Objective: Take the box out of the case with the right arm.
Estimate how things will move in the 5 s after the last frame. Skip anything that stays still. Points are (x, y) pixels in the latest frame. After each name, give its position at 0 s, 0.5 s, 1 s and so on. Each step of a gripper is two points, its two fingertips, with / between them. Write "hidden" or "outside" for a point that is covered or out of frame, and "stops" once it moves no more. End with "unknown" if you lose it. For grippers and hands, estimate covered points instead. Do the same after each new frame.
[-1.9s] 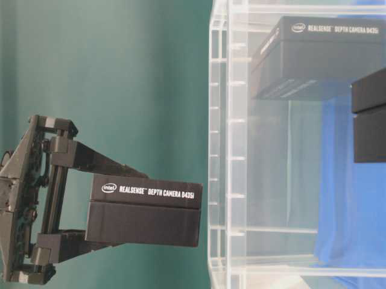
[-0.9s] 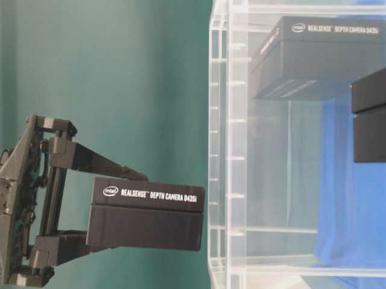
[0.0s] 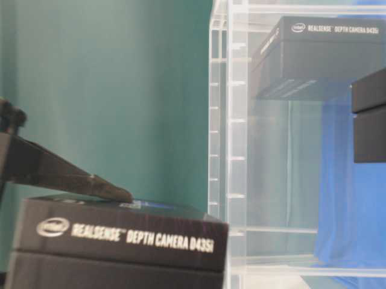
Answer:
black RealSense camera box: (118, 270) (107, 285) (112, 288) (288, 288) (350, 288) (370, 288) (385, 288) stops
robot's right gripper: (101, 284)/(118, 195) outside/(107, 190) outside/(107, 189) outside/(222, 214) outside outside outside outside outside outside/(265, 197) (251, 269)/(255, 134)

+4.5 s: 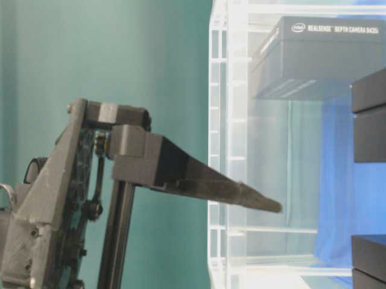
robot's right gripper: outside/(265, 198) (251, 268)/(255, 134) (241, 46)/outside outside outside outside outside outside outside outside (197, 36)/outside

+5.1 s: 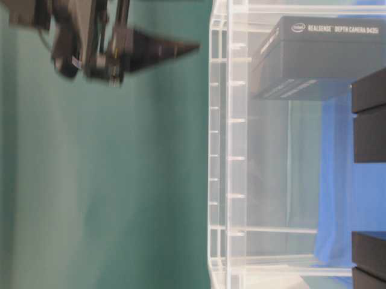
robot's right gripper: (195, 57)/outside (201, 112)/(206, 47) (203, 107)/(207, 42) (213, 100)/(216, 34) (212, 102)/(216, 36) (213, 102)/(216, 36) (213, 102)/(217, 36) (213, 103)/(216, 37) (214, 102)/(217, 36) (217, 103)/(221, 37) (242, 98)/(245, 32)

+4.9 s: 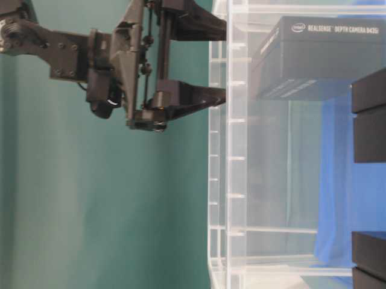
black RealSense camera box: (320, 58) (320, 58) (320, 57) (320, 57) (286, 54) (252, 51) (213, 48) (173, 45) (148, 43) stops
robot's right gripper: (235, 98)/(239, 32) (270, 101)/(273, 35) (278, 104)/(281, 38) (278, 98)/(281, 47) (273, 99)/(276, 49) (210, 89)/(211, 38) (145, 80)/(146, 29) (110, 76)/(111, 24) stops

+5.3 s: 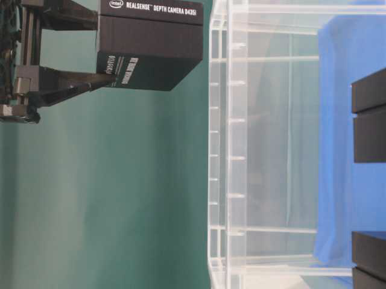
black RealSense camera box: (149, 43) (141, 23) (133, 4) (153, 0) (181, 0) (208, 0) (330, 0) (385, 0) stops
robot's right gripper: (110, 76)/(111, 24) (105, 71)/(106, 16) (86, 45)/outside outside outside outside outside outside outside outside outside

